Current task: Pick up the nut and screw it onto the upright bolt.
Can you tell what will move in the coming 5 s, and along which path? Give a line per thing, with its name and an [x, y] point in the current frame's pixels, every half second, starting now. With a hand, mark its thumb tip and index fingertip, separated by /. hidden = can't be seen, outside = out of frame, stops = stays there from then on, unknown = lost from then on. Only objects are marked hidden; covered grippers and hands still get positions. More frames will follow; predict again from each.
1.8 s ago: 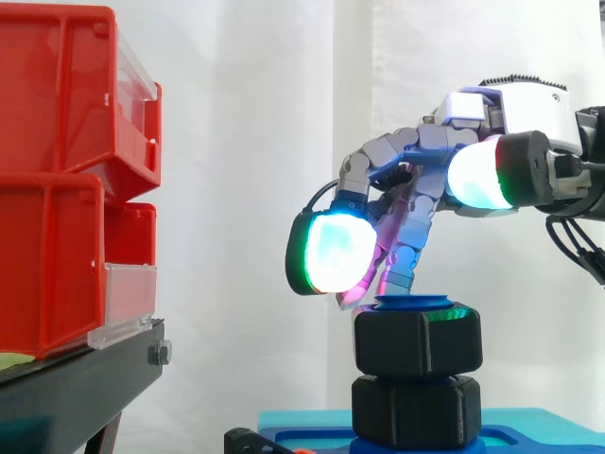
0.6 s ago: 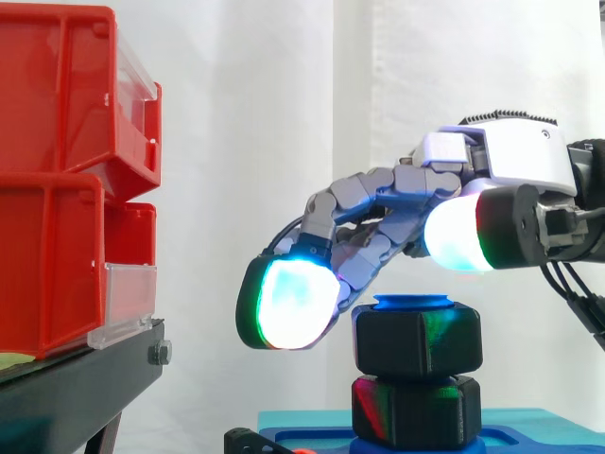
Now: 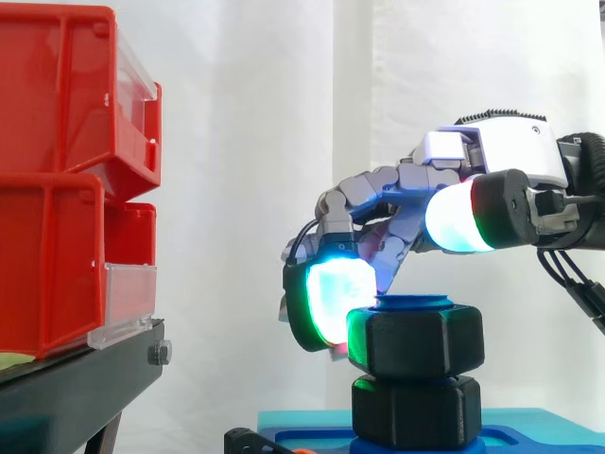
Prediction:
five-fingered robot hand: [431, 219]/[348, 334] [435, 221]/[375, 355] [441, 214]/[379, 334] [437, 175]/[316, 272] [454, 214]/[293, 309] [465, 227]/[307, 334] [473, 234]/[333, 355] [474, 248]/[368, 366] [474, 255]/[386, 371] [472, 233]/[338, 354] [465, 213]/[307, 347]

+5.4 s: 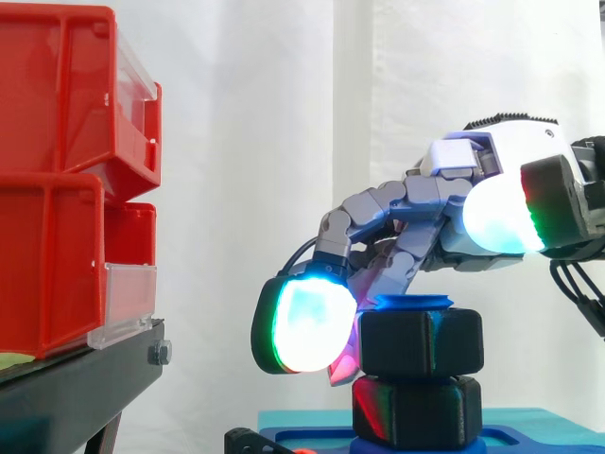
five-fingered robot hand: [470, 214]/[308, 358] [468, 226]/[330, 362] [473, 258]/[381, 368] [469, 242]/[368, 342] [458, 193]/[313, 295] [465, 171]/[291, 278] [485, 203]/[291, 316] [493, 225]/[298, 338] [498, 245]/[308, 357] [502, 265]/[318, 375] [502, 273]/[343, 385]

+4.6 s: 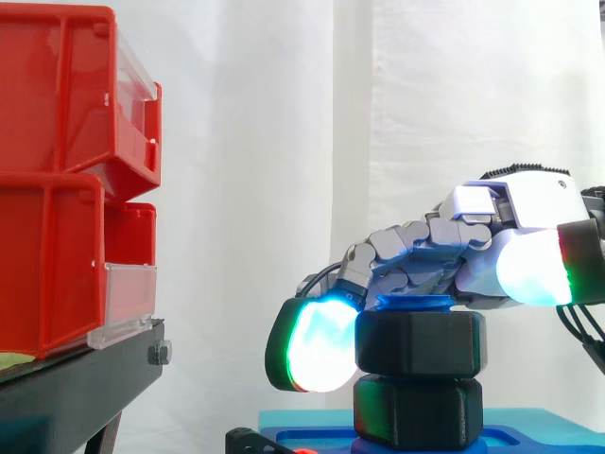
five-fingered robot hand: [503, 269]/[320, 378] [501, 274]/[349, 386] [491, 281]/[385, 385] [484, 270]/[371, 371] [483, 230]/[313, 311] [485, 231]/[301, 324] [491, 251]/[303, 348] [490, 267]/[307, 359] [491, 285]/[323, 378] [506, 334]/[351, 413] [500, 317]/[362, 415]

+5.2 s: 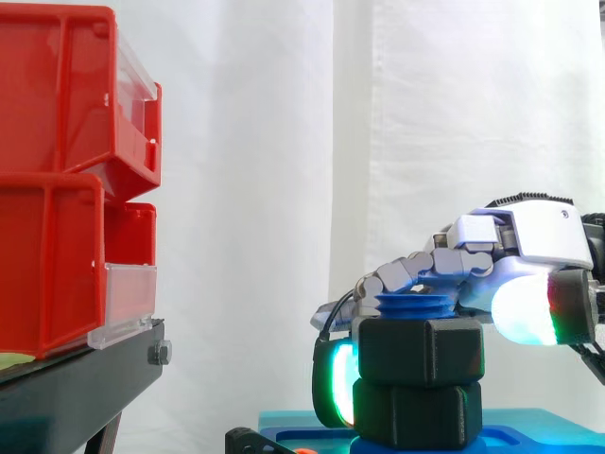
five-fingered robot hand: [498, 310]/[366, 416] [490, 280]/[376, 406] [483, 257]/[383, 382] [479, 243]/[380, 368] [473, 221]/[338, 324] [491, 230]/[317, 332] [510, 245]/[307, 352] [508, 256]/[322, 364] [506, 279]/[348, 389] [503, 292]/[373, 406] [497, 287]/[363, 400]

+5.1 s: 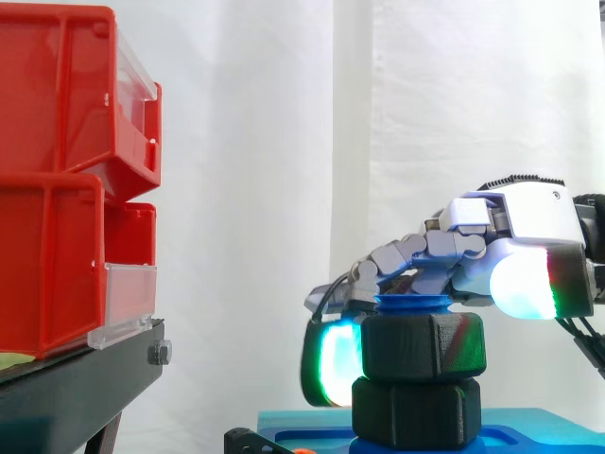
five-fingered robot hand: [496, 284]/[351, 394] [482, 205]/[301, 295] [494, 214]/[297, 317] [500, 226]/[299, 331] [505, 252]/[309, 353] [502, 264]/[329, 366] [496, 267]/[359, 382] [496, 269]/[387, 389] [493, 267]/[392, 383] [480, 204]/[323, 302] [485, 193]/[296, 294]

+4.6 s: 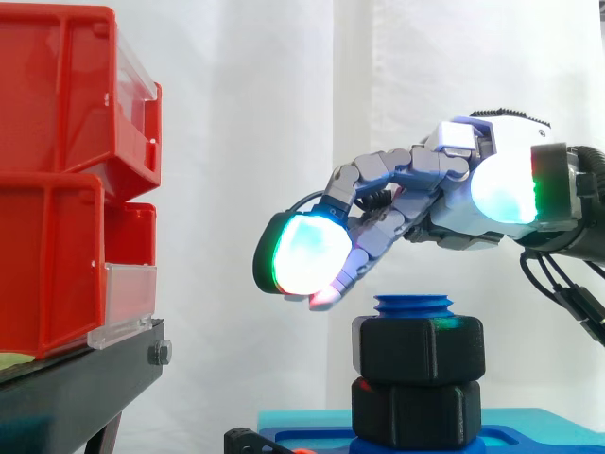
five-fingered robot hand: [477, 188]/[305, 282] [487, 194]/[294, 298] [489, 217]/[295, 322] [490, 244]/[300, 348] [490, 271]/[304, 375] [489, 285]/[323, 390] [486, 288]/[339, 395] [485, 288]/[358, 414] [487, 288]/[362, 414] [485, 273]/[358, 398] [490, 209]/[356, 331]

